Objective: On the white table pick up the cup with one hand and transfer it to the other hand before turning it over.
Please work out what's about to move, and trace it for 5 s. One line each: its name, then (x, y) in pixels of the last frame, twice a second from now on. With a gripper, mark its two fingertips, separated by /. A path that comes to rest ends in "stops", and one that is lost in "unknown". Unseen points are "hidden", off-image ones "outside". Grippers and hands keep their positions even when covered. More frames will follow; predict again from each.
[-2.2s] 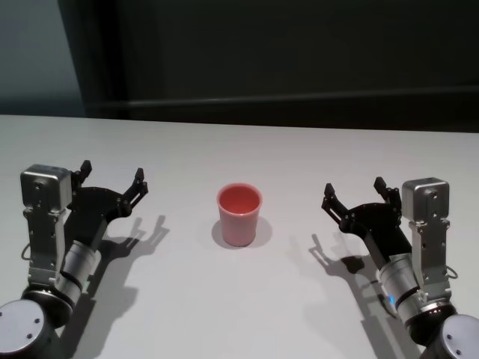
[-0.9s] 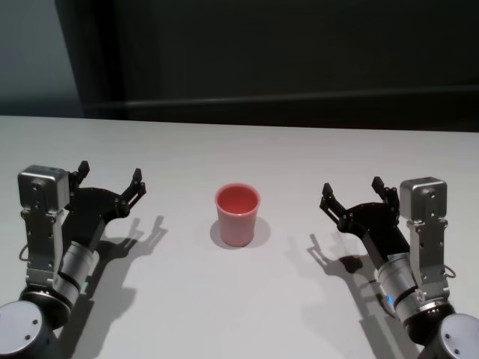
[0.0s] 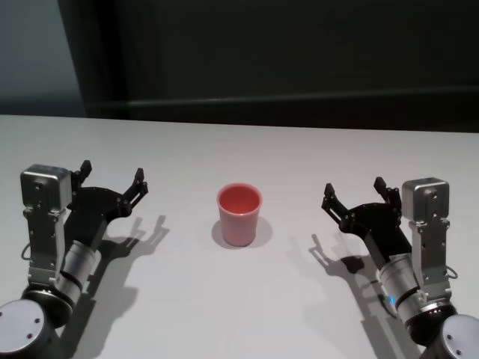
robot's left gripper: (88, 164)/(136, 171) (88, 164)/(136, 171) (86, 163)/(135, 171) (89, 149)/(138, 166) (103, 126)/(146, 160) (120, 107)/(151, 154) (155, 113)/(167, 168) (185, 140)/(178, 195) (207, 159)/(187, 211) (222, 172)/(194, 219) (236, 179)/(204, 223)

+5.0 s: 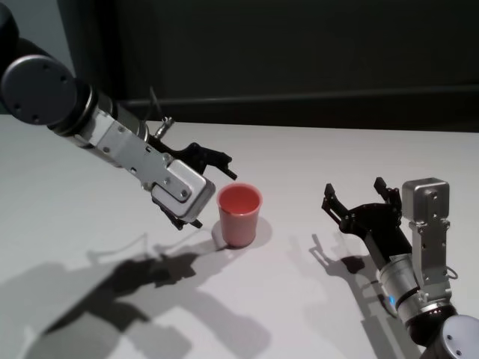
robot's left gripper: (236, 179)/(204, 223) (246, 188)/(210, 228) (246, 189)/(210, 227) (244, 191)/(210, 228) (243, 194)/(210, 230) (241, 197)/(208, 233) (244, 202)/(211, 237) (245, 202)/(213, 238) (245, 203)/(212, 238) (243, 205)/(211, 240) (240, 206)/(213, 235)

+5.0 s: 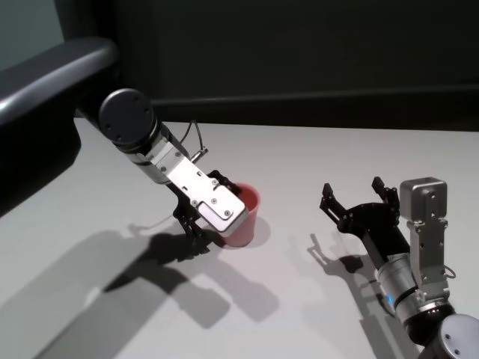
pink plastic cup: (239, 214) (239, 214) (231, 208) (234, 207) (236, 201) (239, 181) (245, 154) (251, 125) (257, 105) (267, 112) (274, 111)
robot's left gripper: (240, 206)/(213, 235) (234, 212)/(217, 229) (228, 217)/(221, 224) (228, 219)/(226, 221) (231, 213)/(229, 216) (237, 196)/(235, 200) (246, 169)/(246, 172) (256, 140)/(256, 144) (264, 123)/(266, 126) (274, 124)/(275, 127) (280, 124)/(281, 127)

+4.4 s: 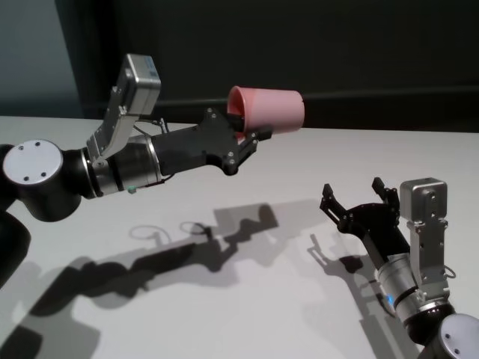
pink plastic cup: (265, 112) (273, 111) (280, 111) (281, 116) (277, 117) stops
robot's left gripper: (272, 123)/(274, 127) (279, 124)/(280, 127) (283, 128)/(284, 131) (282, 132)/(283, 136) stops
robot's right gripper: (329, 184)/(376, 179) (329, 184)/(376, 179) (329, 184)/(376, 179) (329, 184)/(376, 179) (329, 184)/(376, 179) (329, 184)/(376, 179) (328, 184)/(375, 179) (326, 181)/(372, 177) (342, 173)/(385, 176) (365, 159)/(399, 174) (377, 140)/(395, 165)

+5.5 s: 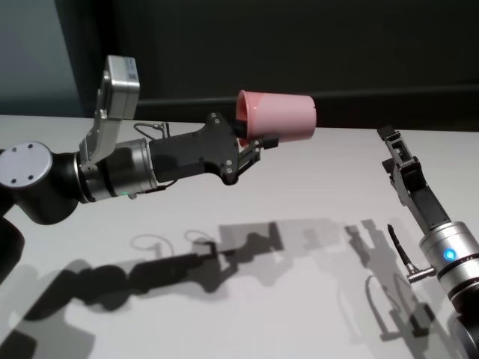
robot's right gripper: (383, 129)/(385, 161) (375, 123)/(364, 158) (367, 113)/(346, 150) (352, 105)/(328, 142) (334, 99)/(312, 137) (322, 95)/(300, 133) (310, 92)/(288, 130) (303, 91)/(282, 130) (302, 91)/(281, 130) (300, 93)/(282, 127) (299, 96)/(283, 125)

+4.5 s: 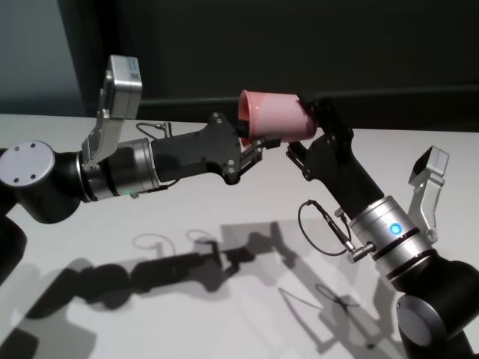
robot's left gripper: (279, 133)/(281, 137) (279, 133)/(281, 137) (279, 133)/(281, 137) (280, 131)/(283, 139) (280, 123)/(289, 147) (277, 115)/(292, 156) (274, 115)/(291, 162) (253, 116)/(271, 162) (207, 108)/(232, 150) (155, 94)/(190, 129) (115, 101)/(155, 128)

